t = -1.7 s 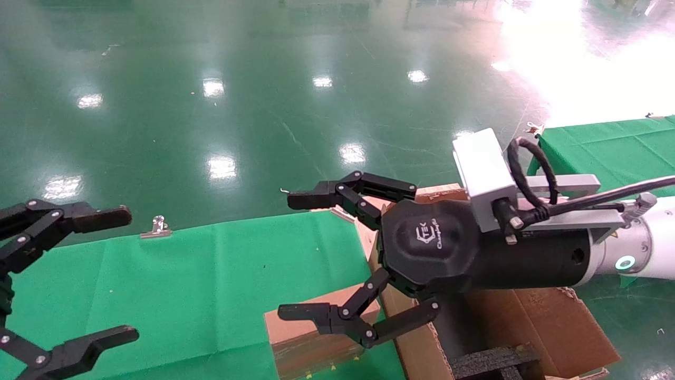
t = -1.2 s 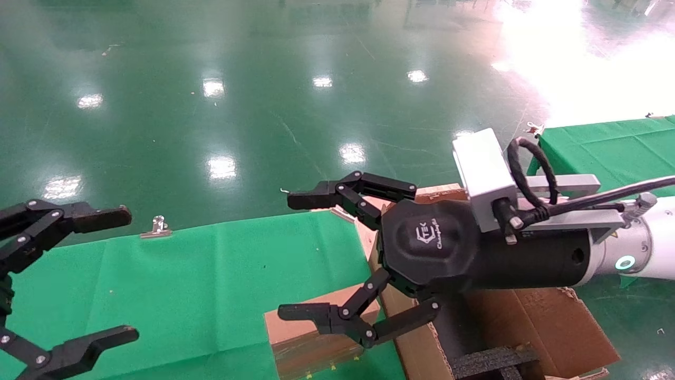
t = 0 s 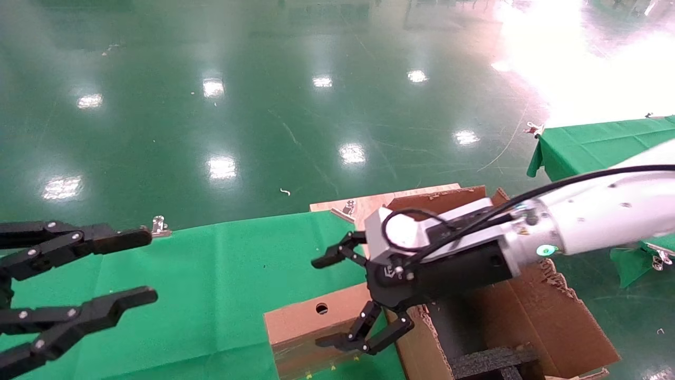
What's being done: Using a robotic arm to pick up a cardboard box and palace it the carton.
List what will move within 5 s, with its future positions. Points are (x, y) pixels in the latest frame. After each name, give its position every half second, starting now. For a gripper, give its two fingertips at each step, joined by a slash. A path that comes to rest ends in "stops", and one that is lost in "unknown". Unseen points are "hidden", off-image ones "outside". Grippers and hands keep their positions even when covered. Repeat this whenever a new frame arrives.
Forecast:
small cardboard box: (321, 332) (321, 332) (321, 332) (321, 332) (321, 332) (321, 331) (317, 272) (324, 200) (397, 194) (490, 217) (504, 225)
robot's left gripper: (96, 307)/(90, 241) (103, 283)/(101, 259) (104, 273)/(103, 267) (103, 273)/(103, 268) (103, 282)/(101, 259) (96, 306)/(90, 241) (84, 327)/(77, 230) (79, 332)/(73, 227) stops
robot's right gripper: (317, 327)/(313, 263) (329, 330)/(319, 277) (330, 330)/(312, 283) (330, 335)/(308, 292) (328, 334)/(307, 295) (322, 330)/(308, 303) (313, 279)/(306, 263) (322, 189)/(314, 172) (383, 166)/(377, 149) (488, 204)/(484, 187) (529, 240)/(526, 224)

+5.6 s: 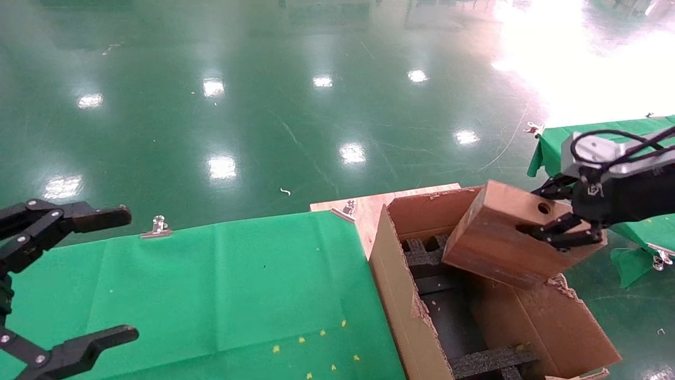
small cardboard box: (521, 234) (518, 251) (531, 250) (537, 254) (539, 263) (528, 273) (522, 282) (515, 291) (512, 295) (509, 299) (507, 303)
robot's right gripper: (522, 226)/(523, 212) (520, 227)/(527, 218) (531, 234)/(540, 226) (530, 236)/(539, 230) (535, 244)/(546, 239) (528, 252)/(539, 247) (518, 262)/(529, 258) (511, 276)/(521, 271) (505, 294)/(514, 290) (502, 302)/(511, 298) (497, 301)/(503, 298)

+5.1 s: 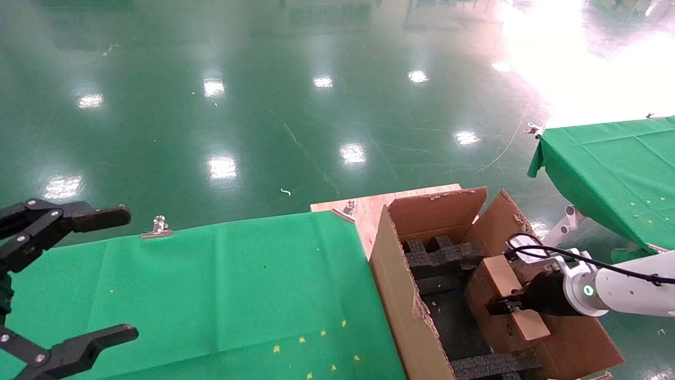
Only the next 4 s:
small cardboard box: (506, 304) (505, 301) (496, 303) (489, 319) stops
robot's right gripper: (497, 301)/(503, 298) (494, 298)/(506, 292) (493, 289)/(516, 277) (467, 231)/(496, 216) (405, 169)/(437, 153) (383, 173)/(413, 154) (334, 198)/(359, 168) (294, 227)/(314, 183) (280, 261)/(291, 195)

